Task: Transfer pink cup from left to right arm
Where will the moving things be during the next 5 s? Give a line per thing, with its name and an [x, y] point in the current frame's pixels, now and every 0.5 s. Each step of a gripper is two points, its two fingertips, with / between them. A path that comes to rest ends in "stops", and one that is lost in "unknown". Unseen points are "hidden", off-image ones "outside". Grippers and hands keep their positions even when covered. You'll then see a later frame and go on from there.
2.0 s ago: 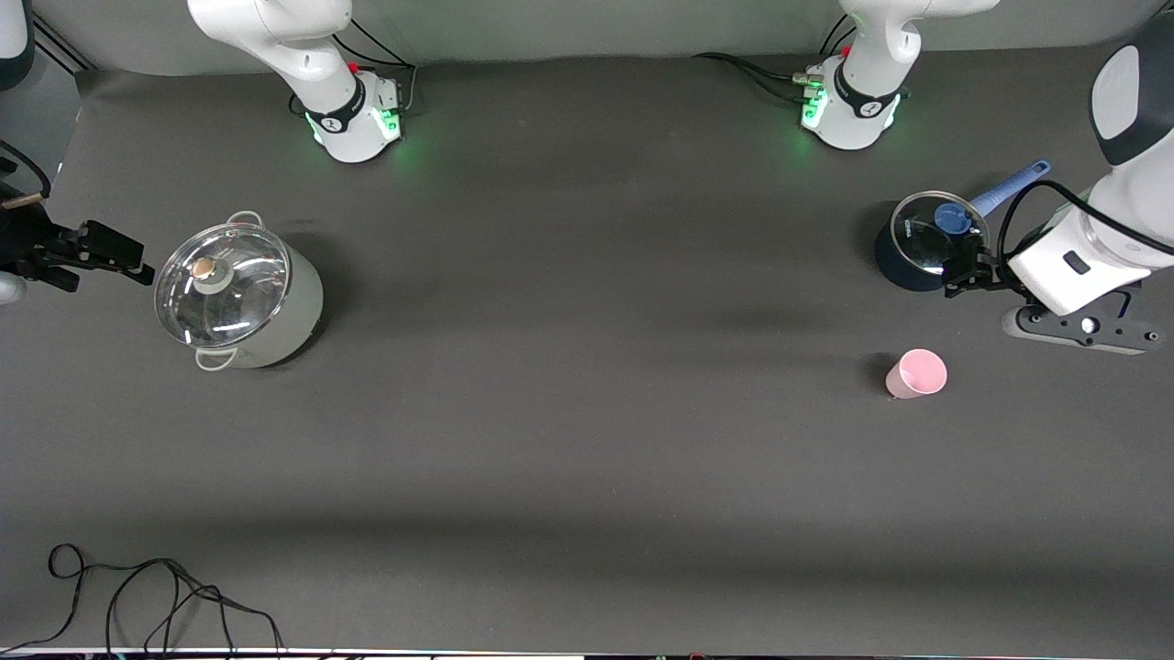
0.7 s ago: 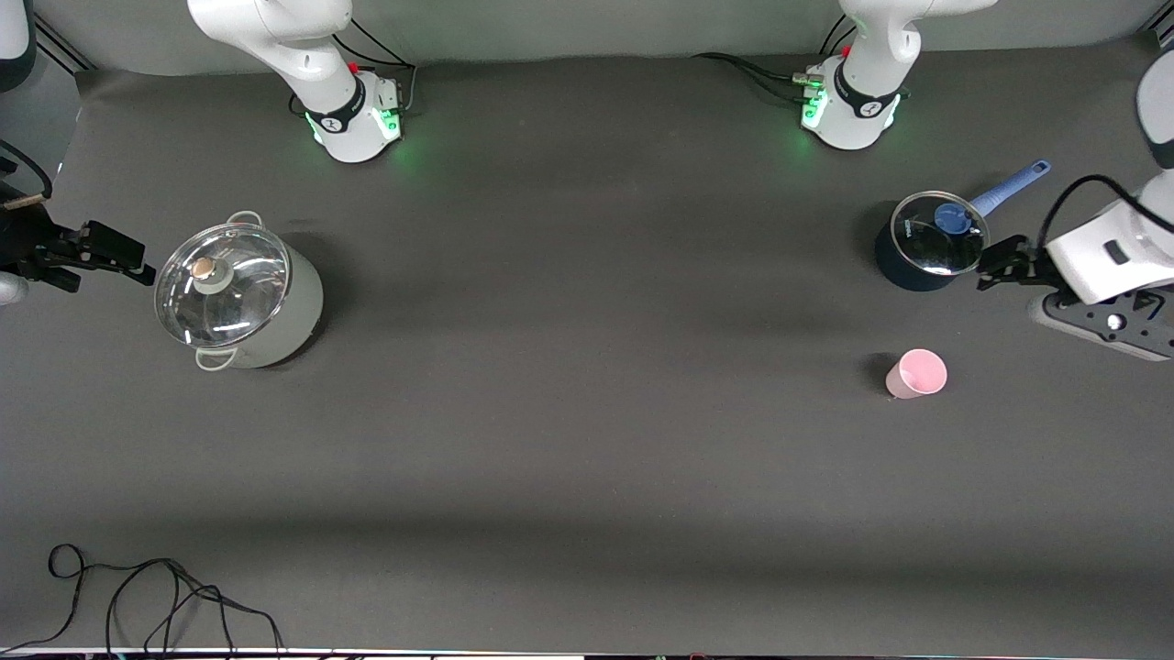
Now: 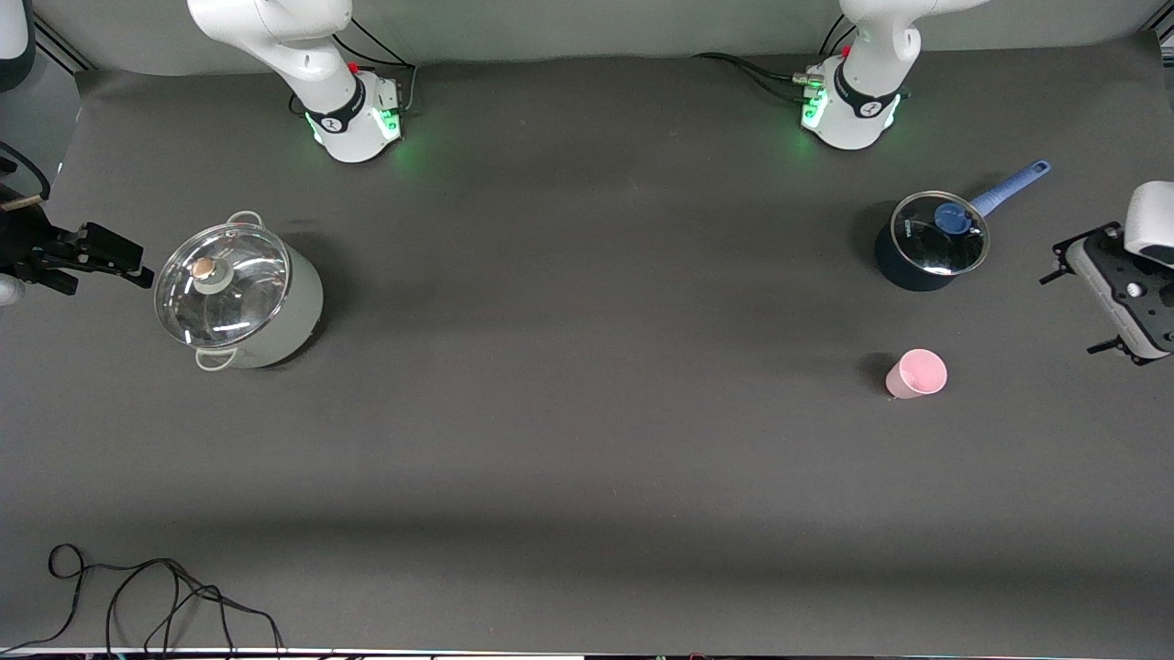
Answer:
pink cup: [915, 374] [915, 374] [915, 374] [915, 374] [915, 374] [915, 374] [915, 374] [915, 374] [916, 375] [909, 384] [870, 398]
robot's left gripper: [1045, 283]/[1089, 346] [1065, 306]/[1088, 372] [1056, 337]/[1068, 398] [1032, 356]/[1044, 409] [982, 367]/[995, 415] [945, 359]/[954, 406] [927, 357]/[933, 404] [911, 359]/[918, 405] [892, 366]/[898, 409] [881, 376]/[885, 405] [865, 384]/[869, 414]

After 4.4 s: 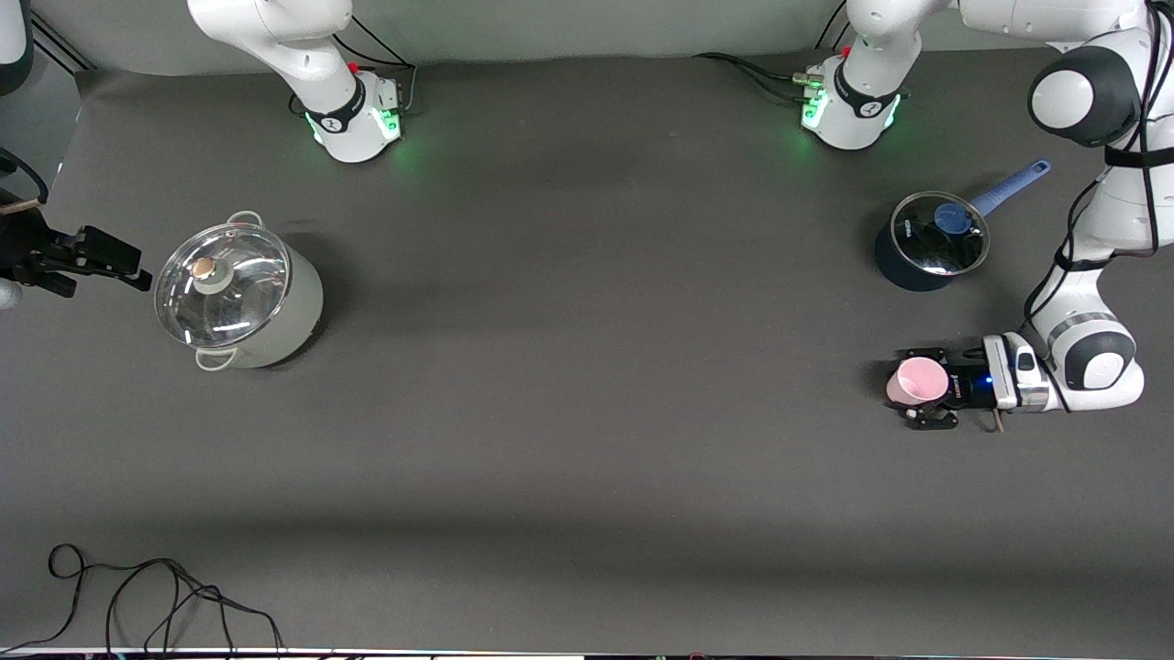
pink cup: [917, 381] [878, 395] [839, 409] [765, 429] [674, 437] [588, 420] [489, 358] [466, 341] [459, 335] stops
robot's left gripper: [883, 375]/[888, 405] [871, 381]/[874, 411] [822, 396]/[825, 427] [732, 424]/[736, 458] [645, 445]/[654, 481] [561, 422]/[579, 458] [467, 365]/[487, 400] [443, 347]/[464, 382] stops
robot's right gripper: [76, 290]/[146, 285] [77, 290]/[146, 285] [79, 282]/[142, 293] [91, 265]/[131, 306] [92, 264]/[130, 307] [95, 265]/[133, 308] [98, 266]/[136, 308] [122, 282]/[165, 323] [208, 294]/[249, 340] [322, 257]/[365, 303] [361, 250]/[402, 297]

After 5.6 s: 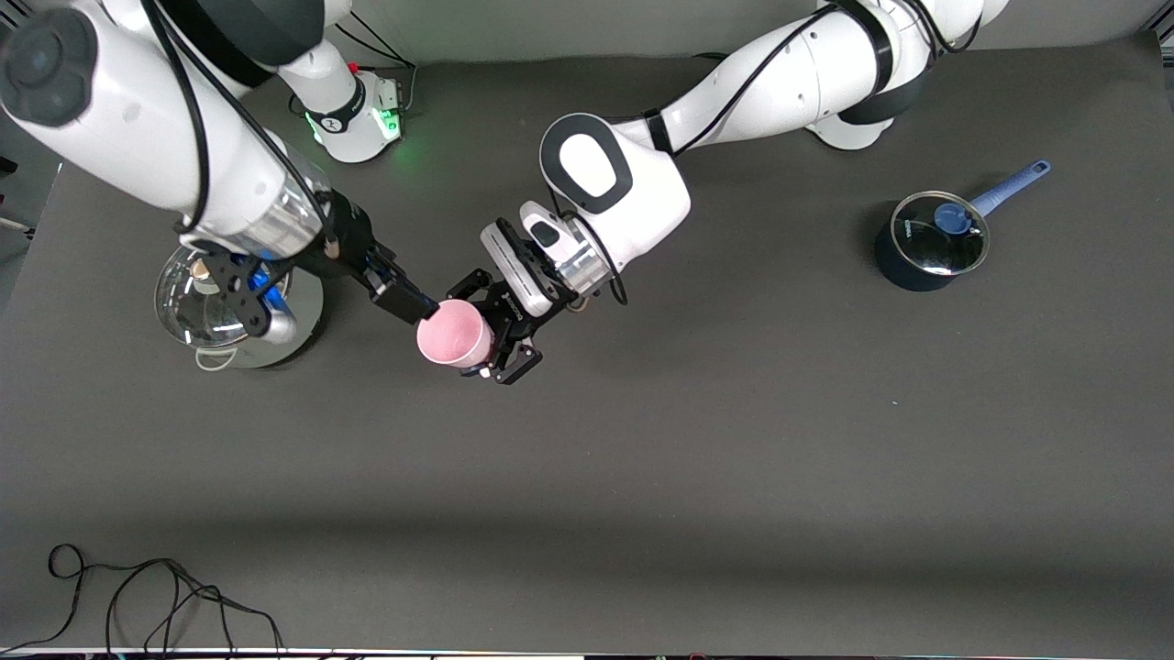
pink cup: [455, 334] [453, 333] [451, 332] [450, 332] [448, 332] [448, 335] [424, 358] [349, 384] [249, 390] [149, 396] [172, 424]
robot's left gripper: [436, 344]/[456, 379] [430, 343]/[450, 378] [430, 344]/[451, 379] [429, 343]/[450, 378] [429, 344]/[450, 379] [430, 344]/[450, 380] [436, 342]/[472, 396] [494, 400]/[526, 459] [609, 421]/[625, 486] [763, 391]/[761, 454] [906, 349]/[897, 407]
robot's right gripper: [392, 264]/[432, 312] [403, 290]/[441, 339] [408, 293]/[447, 341] [421, 303]/[444, 333] [433, 317]/[434, 318] [433, 317]/[434, 319] [419, 331]/[420, 332] [320, 395]/[321, 397] [99, 424]/[101, 425] [74, 396]/[76, 396] [149, 426]/[151, 426]

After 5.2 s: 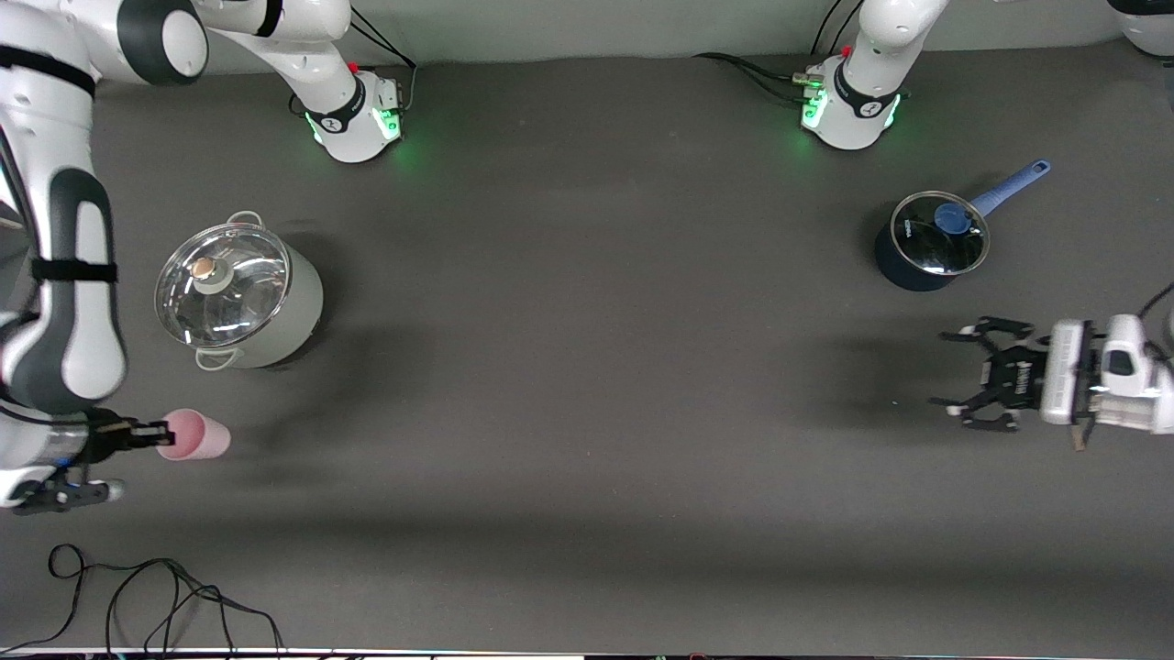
pink cup: [193, 434] [220, 445] stops
robot's left gripper: [940, 338]/[929, 397] [1037, 318]/[1033, 382] [1119, 284]/[1143, 355] [1097, 277]/[1159, 335] [1016, 294]/[1094, 323] [957, 291]/[1033, 315] [934, 289]/[1012, 310] [943, 286]/[1030, 298] [926, 286]/[1006, 297] [925, 281]/[1002, 291] [912, 267]/[988, 279]
robot's right gripper: [168, 438]/[169, 438] [202, 450]/[203, 450] [204, 452]/[207, 451] [182, 457]/[221, 450] [144, 440]/[198, 430] [73, 392]/[138, 380] [41, 346]/[109, 338] [67, 314]/[132, 311] [70, 312]/[138, 310] [54, 297]/[125, 298] [54, 296]/[125, 297]

